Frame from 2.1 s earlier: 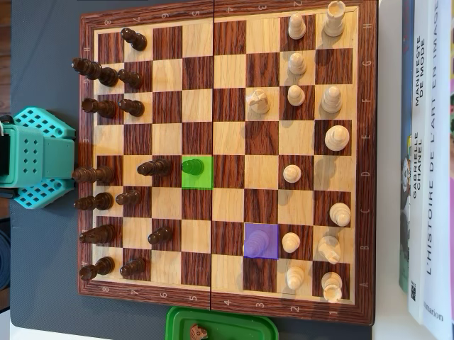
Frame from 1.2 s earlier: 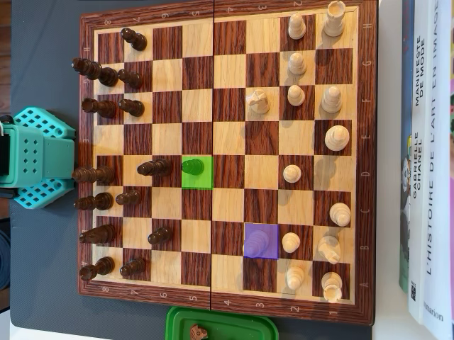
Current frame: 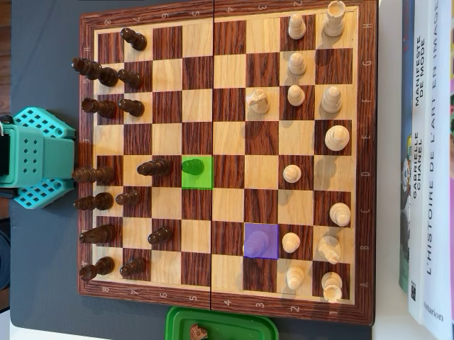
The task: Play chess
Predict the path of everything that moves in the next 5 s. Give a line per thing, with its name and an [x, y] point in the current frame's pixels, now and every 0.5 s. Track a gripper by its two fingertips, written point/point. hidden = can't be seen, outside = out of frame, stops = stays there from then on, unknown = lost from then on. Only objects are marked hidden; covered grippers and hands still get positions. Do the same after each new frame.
gripper: outside outside outside outside outside outside outside [42, 118]/[35, 158] [142, 125]/[142, 149] [127, 135]/[129, 154] [161, 137]/[164, 155]

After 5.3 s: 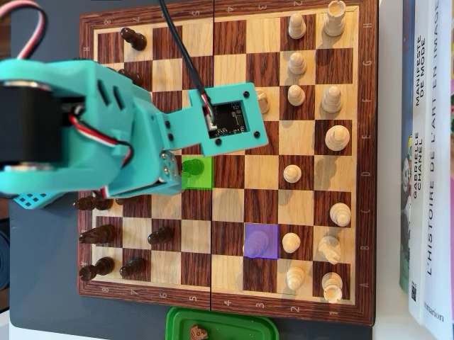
gripper: [173, 138]/[176, 156] [182, 145]/[184, 163] [195, 150]/[197, 167] [195, 151]/[197, 169] [191, 151]/[193, 168] [188, 151]/[190, 168] [187, 151]/[188, 157] [187, 154]/[187, 156] [178, 152]/[178, 154] [153, 199]/[153, 201] [165, 255]/[165, 257]

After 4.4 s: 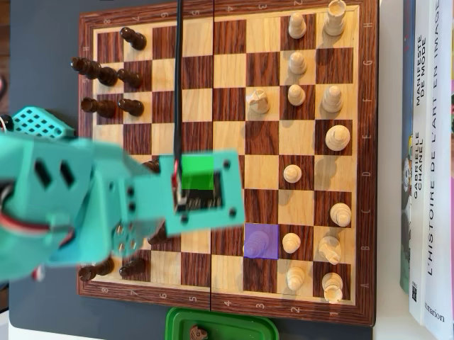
gripper: [157, 184]/[157, 186] [160, 253]/[160, 255] [197, 295]/[197, 297] [215, 318]/[215, 321] [215, 334]/[214, 338] [217, 325]/[217, 339] [193, 306]/[192, 323] [197, 211]/[198, 227] [234, 221]/[235, 237] [236, 228]/[237, 244] [251, 234]/[252, 250]

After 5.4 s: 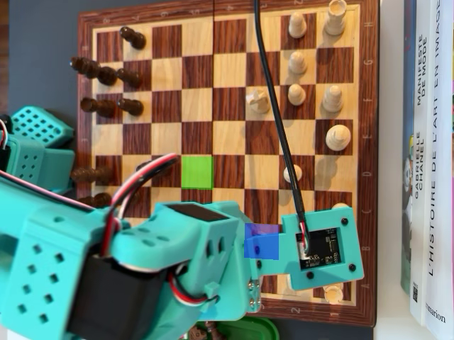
gripper: [253, 233]/[253, 249] [257, 237]/[258, 252] [257, 237]/[257, 240] [256, 237]/[256, 239] [220, 223]/[220, 225] [188, 175]/[189, 177] [181, 158]/[182, 161] [185, 154]/[185, 156] [185, 154]/[185, 156] [184, 161]/[185, 163] [185, 161]/[186, 168]

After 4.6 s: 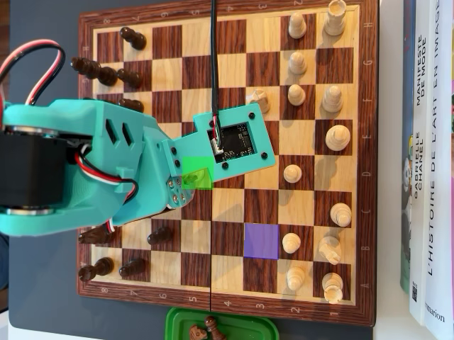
gripper: [184, 161]/[185, 163] [185, 161]/[186, 169] [185, 159]/[188, 175] [186, 150]/[189, 166] [187, 146]/[191, 166] [124, 141]/[123, 171] outside outside outside outside outside

